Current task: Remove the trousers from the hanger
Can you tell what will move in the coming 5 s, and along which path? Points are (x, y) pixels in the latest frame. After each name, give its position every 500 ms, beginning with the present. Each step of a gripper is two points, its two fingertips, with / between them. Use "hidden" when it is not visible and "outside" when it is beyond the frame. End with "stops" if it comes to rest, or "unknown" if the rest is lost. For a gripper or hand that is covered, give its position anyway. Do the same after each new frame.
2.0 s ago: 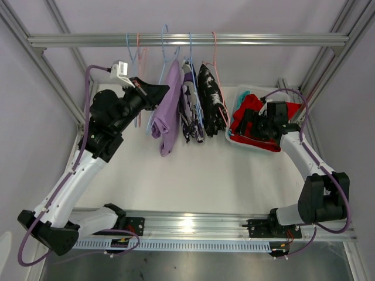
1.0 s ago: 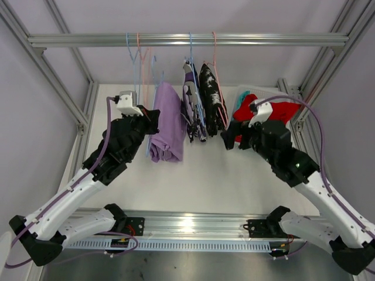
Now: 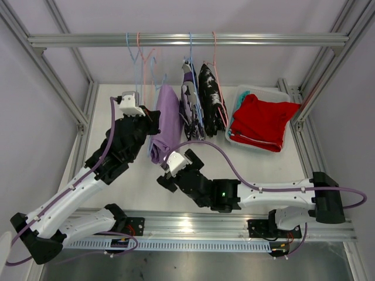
purple trousers: (166, 125) (166, 126) (166, 126) (166, 127) (166, 128) (167, 129) (175, 143) (177, 128) (216, 144) (253, 136) (262, 134)
blue wire hanger: (155, 107) (156, 108) (156, 108) (157, 108) (158, 108) (158, 107) (161, 107) (162, 108) (165, 110) stops
pink wire hanger: (217, 82) (217, 82) (217, 82) (217, 82) (217, 82) (217, 82) (217, 82) (217, 82) (217, 82) (222, 80) (228, 74)
left gripper: (161, 111)/(159, 114) (161, 112)/(159, 115) (161, 112)/(159, 115) (161, 112)/(160, 115) (161, 112)/(160, 115) (161, 112)/(160, 115) (161, 111)/(160, 114) (165, 112)/(164, 115) (167, 115)/(166, 118) stops
right gripper: (159, 180)/(190, 150) (155, 164)/(188, 139) (155, 155)/(188, 134) (154, 151)/(185, 132) (160, 148)/(175, 137) (163, 144)/(168, 141) (169, 135)/(173, 132) (168, 134)/(172, 131) (227, 135)/(230, 132) (278, 124)/(281, 121) (287, 116)/(290, 112)

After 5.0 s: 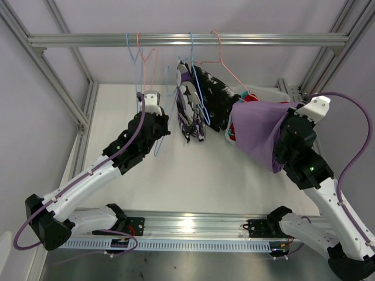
purple trousers: (262, 133) (274, 138) (284, 131) (287, 126) (282, 119) (265, 107) (254, 101) (256, 106) (258, 107) (261, 106) (261, 106)
pink wire hanger: (228, 74) (230, 74) (225, 78) (222, 80) (221, 81) stops
left gripper: (168, 115)/(167, 118) (169, 115)/(168, 118) (170, 116)/(169, 119) (171, 116)/(170, 119) (172, 117)/(170, 119) (171, 117)/(170, 119) (172, 117)/(171, 119) (173, 117)/(172, 119) stops
right gripper: (288, 115)/(291, 112) (289, 120)/(292, 116) (302, 114)/(304, 110) (307, 108)/(310, 104) (304, 102)/(307, 98) (286, 91)/(288, 91) (275, 86)/(278, 89) (278, 93)/(281, 96) (281, 88)/(282, 100) (289, 92)/(298, 103) (271, 97)/(281, 106)

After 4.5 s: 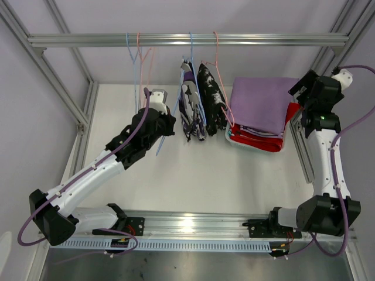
blue wire hanger: (173, 110) (172, 110) (172, 110) (171, 110) (170, 109) (168, 109) (158, 104) (151, 83) (147, 81) stops
left gripper: (176, 118)/(175, 121) (175, 118)/(174, 121) (175, 118)/(174, 121) (174, 117)/(173, 120) (173, 117)/(172, 119) (172, 116)/(171, 119) (162, 110)/(161, 113) (156, 88)/(154, 91) (149, 87)/(151, 91) (145, 94)/(149, 98) (160, 99)/(162, 102)
right gripper: (289, 93)/(299, 103) (270, 98)/(280, 106) (250, 103)/(260, 109) (243, 105)/(254, 110) (247, 105)/(258, 110) (240, 126)/(251, 130) (244, 133)/(257, 138) (242, 146)/(256, 150) (240, 147)/(253, 151) stops

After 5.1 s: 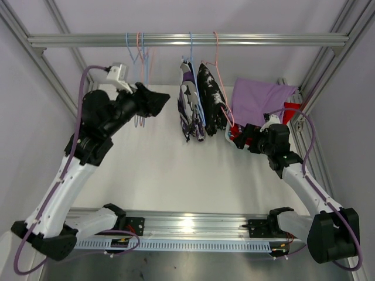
purple camouflage trousers: (192, 104) (191, 103) (191, 103) (190, 103) (185, 100) (182, 106) (179, 124) (177, 136) stops
blue wire hanger: (195, 83) (194, 83) (193, 83) (190, 84) (185, 80) (178, 87) (171, 105) (166, 120) (166, 124) stops
left gripper: (169, 94)/(169, 98) (188, 91)/(189, 95) (208, 89)/(208, 93) (208, 90)/(208, 93) (201, 88)/(200, 91) (191, 96)/(190, 99) (178, 114)/(177, 117) (171, 128)/(169, 131) stops
right gripper: (238, 147)/(252, 151) (239, 147)/(253, 151) (240, 147)/(254, 151) (240, 147)/(254, 151) (240, 147)/(253, 151) (237, 150)/(250, 154) (231, 157)/(245, 159) (216, 169)/(231, 167) (178, 169)/(192, 168) (164, 165)/(179, 163) (163, 160)/(175, 157)

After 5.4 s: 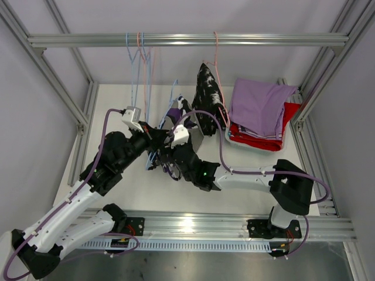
purple camouflage trousers: (177, 138) (177, 138) (178, 141) (180, 151) (195, 147) (225, 140) (263, 137) (291, 147) (304, 155) (285, 137) (275, 129)
blue wire hanger: (165, 124) (165, 124) (167, 124) (171, 124) (176, 124) (180, 126) (182, 128) stops
black and white trousers: (209, 102) (209, 102) (209, 102) (209, 102) (213, 99) (216, 97) (214, 99) (212, 101) stops
pink wire hanger: (217, 82) (217, 82) (217, 82) (217, 82) (225, 80) (230, 77) (232, 75) (227, 78) stops
right gripper: (162, 155)/(172, 152) (166, 152)/(169, 149) (168, 150)/(171, 147) (178, 142)/(181, 139) (205, 132)/(209, 129) (246, 127)/(249, 123) (293, 126)/(296, 122) (321, 129)/(325, 125) (321, 128)/(325, 124) (294, 106)/(298, 104) (277, 90)/(281, 88)

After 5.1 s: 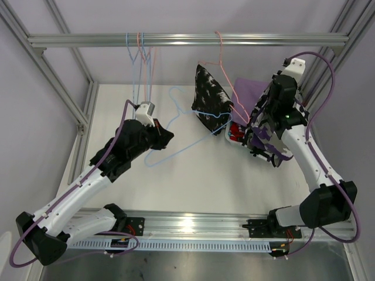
purple trousers: (260, 106) (260, 105) (258, 100) (255, 97) (254, 94) stops
purple camouflage trousers: (274, 128) (268, 124) (264, 119) (264, 114) (263, 112) (263, 111) (262, 111) stops
blue wire hanger: (183, 128) (183, 128) (183, 128) (182, 127) (183, 127) (183, 128) (182, 128) (182, 127) (181, 125) (172, 121) (152, 117)
pink wire hanger: (224, 80) (224, 80) (223, 81) (222, 81) (221, 81) (221, 81) (221, 81) (221, 81) (221, 81) (218, 82) (215, 82)
white laundry basket: (258, 118) (258, 117) (256, 112) (255, 109) stops
left gripper: (174, 134)/(173, 137) (174, 133)/(173, 136) (175, 134)/(173, 137) (174, 134)/(173, 136) (174, 134)/(173, 137) (176, 134)/(174, 137) (175, 134)/(174, 137) (175, 133)/(174, 136) (174, 131)/(173, 134) (163, 128)/(162, 131) (144, 124)/(143, 127)
right gripper: (274, 85)/(278, 84) (263, 84)/(267, 82) (257, 79)/(261, 77) (257, 75)/(261, 73) (241, 81)/(249, 83) (237, 78)/(247, 83) (241, 100)/(251, 104) (240, 108)/(251, 113) (243, 116)/(254, 121) (246, 120)/(256, 125) (246, 125)/(257, 131)

